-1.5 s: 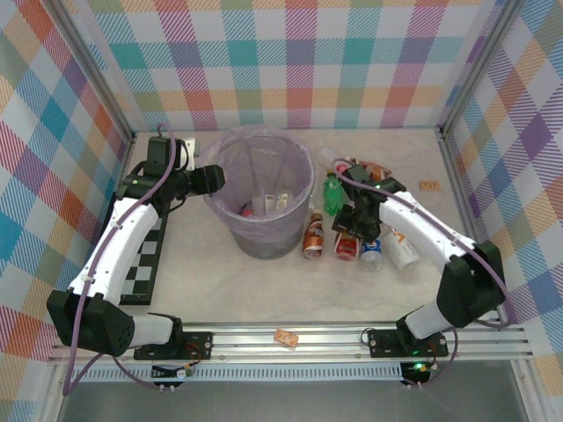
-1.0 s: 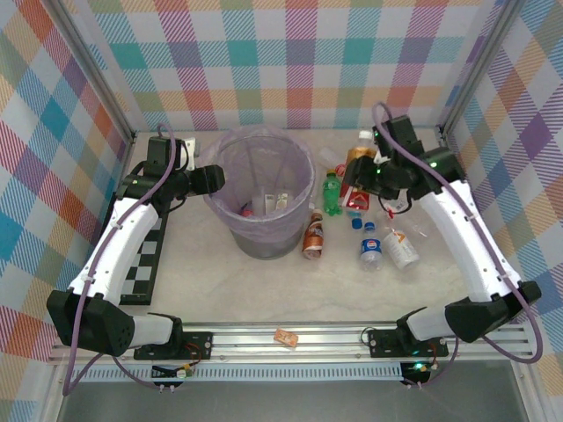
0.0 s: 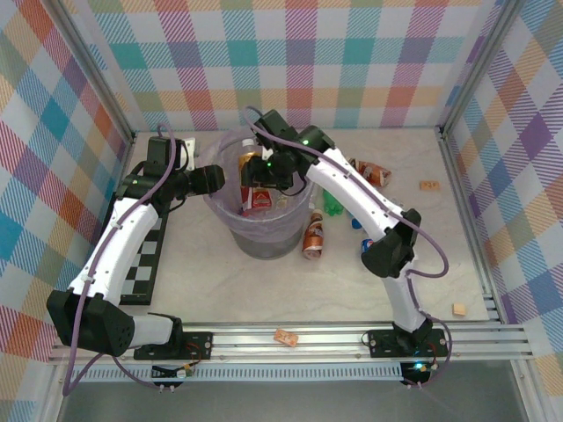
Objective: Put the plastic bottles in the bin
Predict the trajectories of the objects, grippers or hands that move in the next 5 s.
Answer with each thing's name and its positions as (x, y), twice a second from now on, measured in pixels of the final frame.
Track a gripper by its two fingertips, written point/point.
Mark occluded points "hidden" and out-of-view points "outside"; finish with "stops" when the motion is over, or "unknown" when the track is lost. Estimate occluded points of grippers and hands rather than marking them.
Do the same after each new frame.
amber tea bottle with red label: (253, 179) (251, 188) (249, 196) stops
clear bottle with white label: hidden hidden (398, 246) hidden (398, 246) (398, 246) (396, 245) (393, 244) (390, 240) (373, 211) (330, 178)
robot's right gripper: (247, 183)/(265, 185) (244, 197)/(264, 199) (238, 198)/(266, 201) (253, 175)/(286, 173) (332, 183)/(368, 180) (380, 235)/(412, 239) (389, 238)/(417, 243) (381, 238)/(406, 243) (379, 237)/(398, 242) (369, 206)/(385, 214) (324, 165)/(337, 173)

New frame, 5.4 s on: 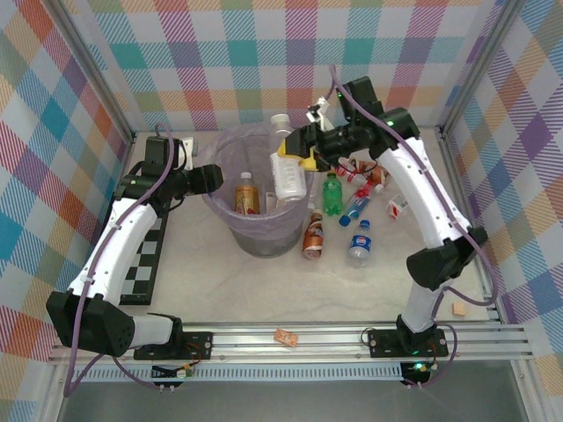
clear bottle with white label: (286, 161) (267, 171) (261, 190) (262, 194) stops
clear water bottle with red and white label: (407, 217) hidden hidden (407, 217) hidden hidden hidden (406, 205) (404, 200) (403, 193) (401, 187)
robot's right gripper: (282, 156)/(294, 164) (260, 166)/(274, 172) (253, 190)/(271, 193) (249, 195)/(274, 196) (246, 180)/(277, 178) (313, 151)/(348, 146) (386, 183)/(418, 174) (392, 209)/(420, 203) (386, 226)/(412, 221) (393, 217)/(411, 213) (394, 198)/(410, 199)

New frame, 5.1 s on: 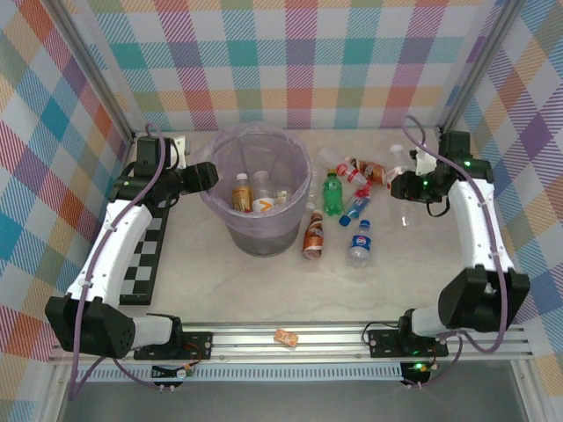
clear water bottle with red and white label: (401, 186) (344, 155) (303, 151) (273, 164) (265, 174) (263, 181) stops
robot's right gripper: (394, 192)/(406, 193) (343, 162)/(352, 165) (265, 141)/(275, 143) (259, 170)/(274, 168) (260, 180)/(283, 173) (250, 171)/(272, 162) (247, 178)/(262, 171) (245, 171)/(263, 164) (306, 162)/(327, 158) (364, 182)/(387, 188) (353, 233)/(377, 241)

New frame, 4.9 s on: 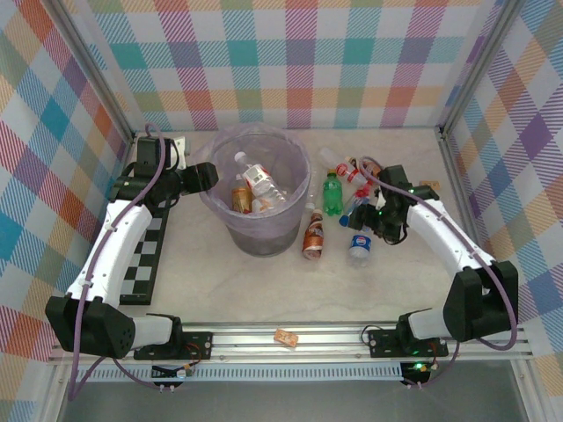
Pepsi bottle with blue label: (360, 244) (361, 244) (364, 246) (368, 222) (345, 186) (289, 162) (272, 161) (273, 176) (277, 182) (281, 187) (282, 188)
robot's right gripper: (353, 227)/(377, 235) (352, 242)/(374, 251) (357, 243)/(373, 249) (358, 223)/(375, 228) (336, 190)/(353, 189) (282, 167)/(299, 161) (265, 165)/(282, 157) (269, 181)/(286, 171) (265, 184)/(287, 171) (264, 172)/(288, 160) (307, 154)/(334, 148)

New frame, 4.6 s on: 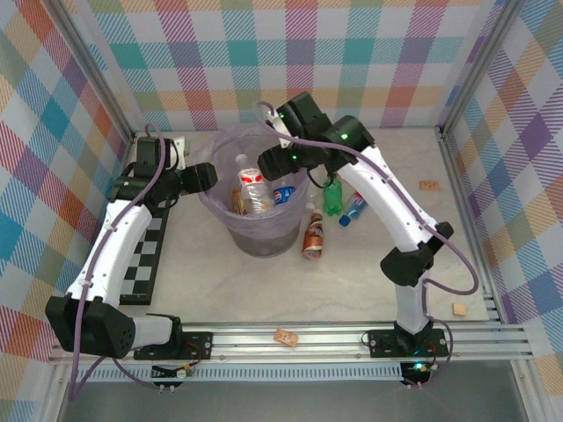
brown coffee bottle: (313, 236) (313, 236) (313, 236) (313, 236) (315, 236) (317, 236) (329, 213) (324, 171) (281, 154) (243, 169) (233, 194)
robot's right gripper: (268, 166)/(292, 155) (320, 157)/(346, 154) (323, 207)/(345, 212) (314, 225)/(332, 234) (306, 233)/(322, 241) (308, 234)/(321, 240) (321, 217)/(334, 222) (327, 166)/(342, 169) (269, 160)/(283, 161) (231, 178)/(245, 178) (233, 182)/(255, 181)

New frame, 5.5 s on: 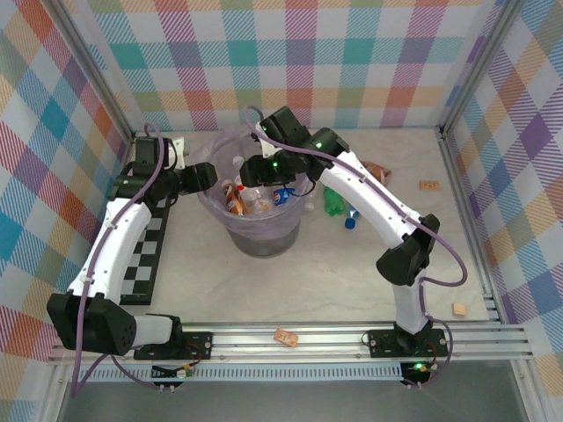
Fiji water bottle with blue cap: (355, 207) (355, 207) (355, 207) (355, 207) (355, 207) (356, 207) (357, 207) (357, 199) (357, 183) (350, 169) (323, 157)
robot's right gripper: (245, 180)/(261, 178) (244, 187)/(258, 185) (258, 171)/(279, 167) (328, 166)/(357, 169) (354, 182)/(386, 190) (348, 193)/(373, 206) (348, 201)/(366, 213) (355, 201)/(368, 210) (365, 187)/(378, 194) (344, 167)/(357, 169) (297, 160)/(310, 157)

